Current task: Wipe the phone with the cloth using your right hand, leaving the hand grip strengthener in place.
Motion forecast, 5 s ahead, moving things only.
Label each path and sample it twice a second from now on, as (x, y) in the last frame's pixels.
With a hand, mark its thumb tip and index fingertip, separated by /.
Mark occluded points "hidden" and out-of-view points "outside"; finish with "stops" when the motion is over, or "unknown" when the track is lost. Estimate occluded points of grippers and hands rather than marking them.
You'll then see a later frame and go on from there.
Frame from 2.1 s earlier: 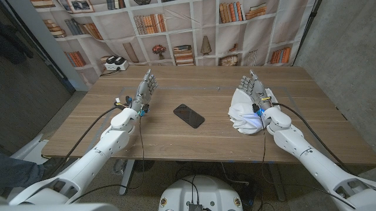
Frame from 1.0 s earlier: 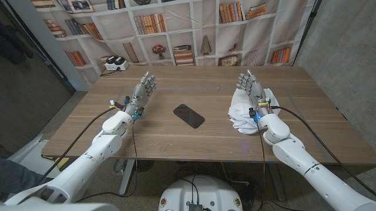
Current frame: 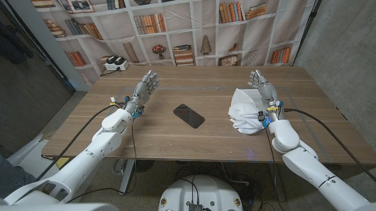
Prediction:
right robot hand: (257, 70)/(251, 72) (256, 73)/(254, 75) (256, 77)/(257, 76) (253, 79)/(256, 77) (250, 81)/(255, 78) (247, 84)/(254, 80) (243, 86)/(252, 81) (241, 89)/(252, 83) (241, 91)/(252, 86) (241, 93)/(252, 88) (241, 96)/(253, 91)

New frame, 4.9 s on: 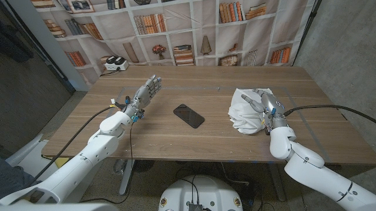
white cloth: (251, 111) (251, 111) (251, 111) (251, 111) (252, 111) (252, 110) (253, 110) (250, 109) (244, 107) (238, 106) (228, 105)
right robot hand: (241, 96)/(253, 90) (241, 98)/(253, 93) (239, 104)/(252, 94) (237, 108)/(251, 97) (237, 112)/(251, 101) (239, 117)/(252, 105) (242, 118)/(252, 107) (243, 116)/(249, 105) (243, 113)/(245, 102) (242, 109)/(242, 99) (233, 106)/(231, 96)

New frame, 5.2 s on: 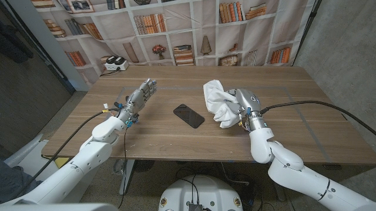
white cloth: (223, 104) (210, 106) (203, 107) (196, 109) (190, 109) (188, 109) (186, 108) (184, 107) (188, 108) (191, 110) (187, 109)
left robot hand: (149, 79)/(155, 81) (149, 79)/(155, 81) (147, 80)/(153, 81) (145, 80)/(151, 82) (143, 81)/(150, 82) (143, 81)/(149, 82) (142, 81)/(148, 82) (141, 81)/(148, 82) (143, 81)/(150, 82) (146, 81)/(152, 82) (147, 81)/(153, 83)
right robot hand: (228, 105)/(226, 94) (215, 105)/(213, 96) (208, 107)/(205, 97) (202, 108)/(198, 98) (195, 109)/(191, 99) (192, 109)/(188, 100) (188, 108)/(184, 100) (186, 107)/(182, 101) (190, 109)/(186, 103) (192, 112)/(188, 105) (188, 111)/(184, 103)

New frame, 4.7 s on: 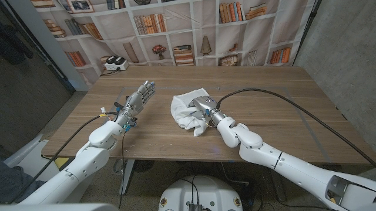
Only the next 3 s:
white cloth: (191, 111) (184, 108) (183, 107) (186, 107) (188, 108) (191, 109) (186, 108)
right robot hand: (193, 113)/(189, 105) (186, 109)/(181, 102) (186, 107)/(182, 100) (188, 108)/(184, 101) (191, 109)/(187, 102) (194, 110)/(189, 103) (187, 108)/(183, 100)

